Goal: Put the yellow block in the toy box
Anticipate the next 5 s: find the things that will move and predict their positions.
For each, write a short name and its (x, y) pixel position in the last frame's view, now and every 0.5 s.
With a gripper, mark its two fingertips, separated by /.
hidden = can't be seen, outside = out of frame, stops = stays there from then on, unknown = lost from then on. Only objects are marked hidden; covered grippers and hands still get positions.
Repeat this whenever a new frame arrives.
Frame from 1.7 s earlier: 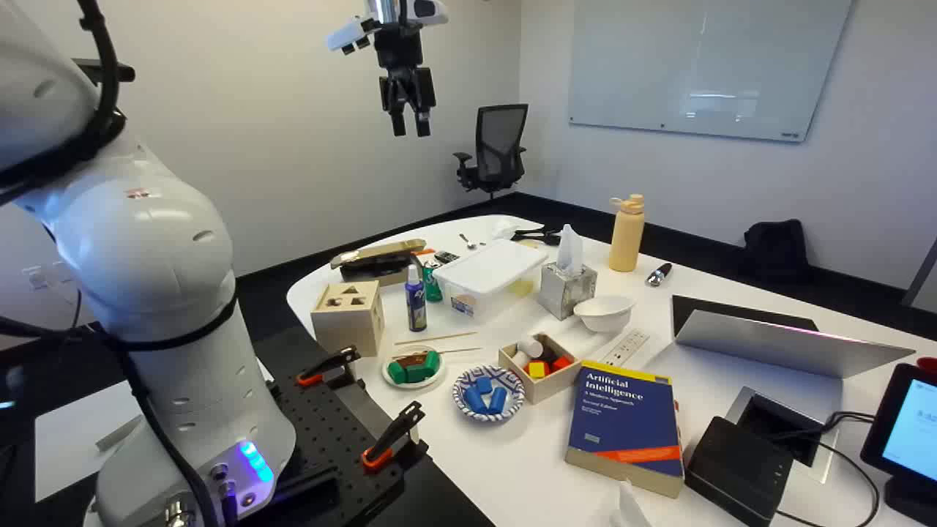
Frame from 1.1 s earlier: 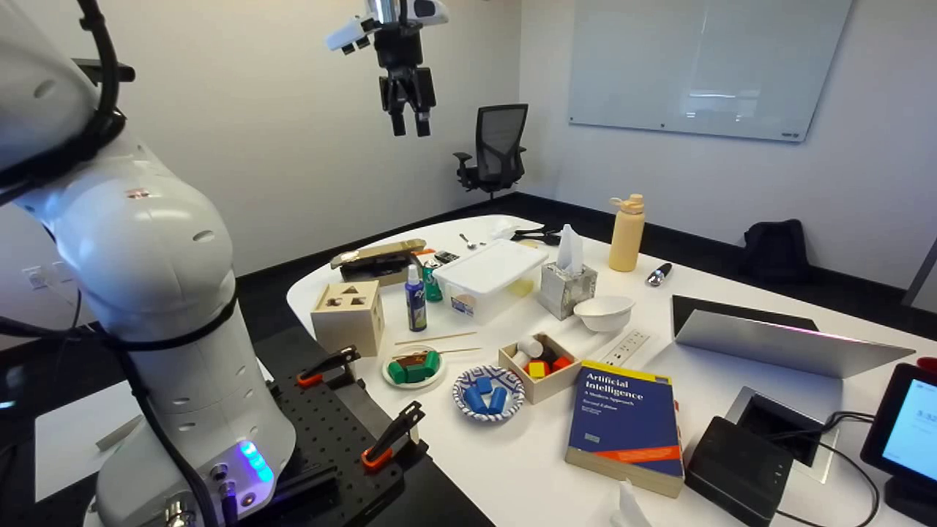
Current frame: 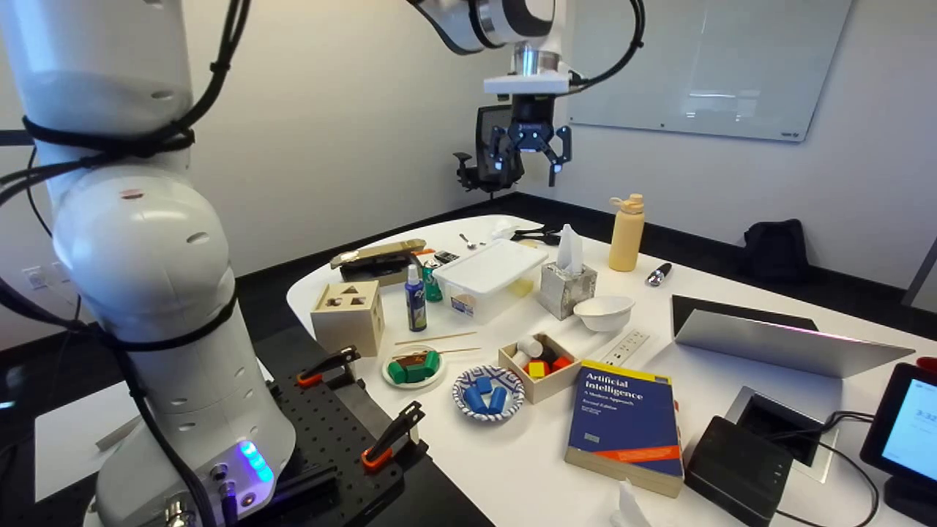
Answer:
gripper: (549, 185)/(505, 182) (582, 251)/(537, 244) (588, 268)/(543, 260) (586, 290)/(542, 282) (577, 338)/(534, 330) (570, 351)/(529, 346) (563, 365)/(522, 361) (556, 369)/(516, 366) (555, 368)/(519, 367) (545, 373)/(527, 373) (544, 373)/(529, 373)

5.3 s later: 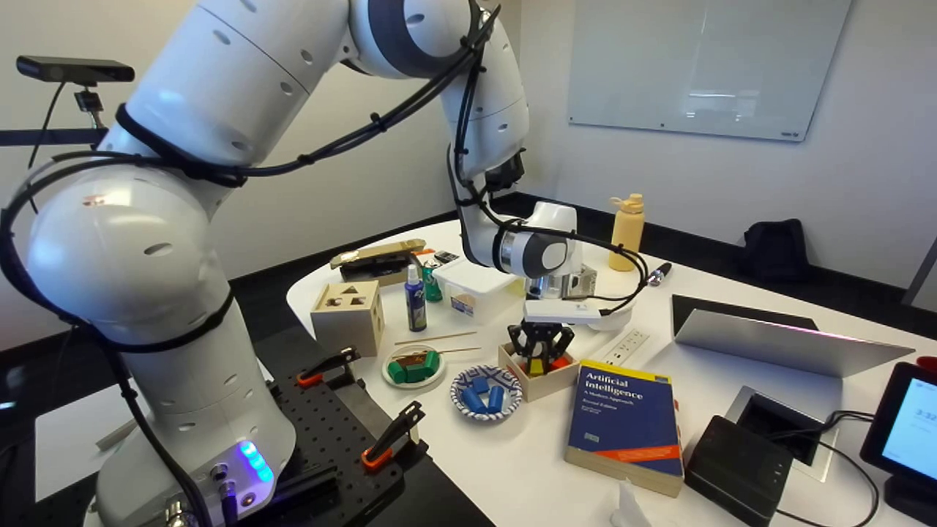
yellow block: (536, 367) (526, 340) (469, 314) (410, 299) (383, 290) (364, 291) (353, 294) stops
gripper: (544, 371)/(529, 371) (536, 341)/(521, 341) (479, 311)/(464, 311) (414, 298)/(400, 298) (393, 288)/(378, 289) (367, 288)/(353, 288) (356, 293)/(342, 293) stops

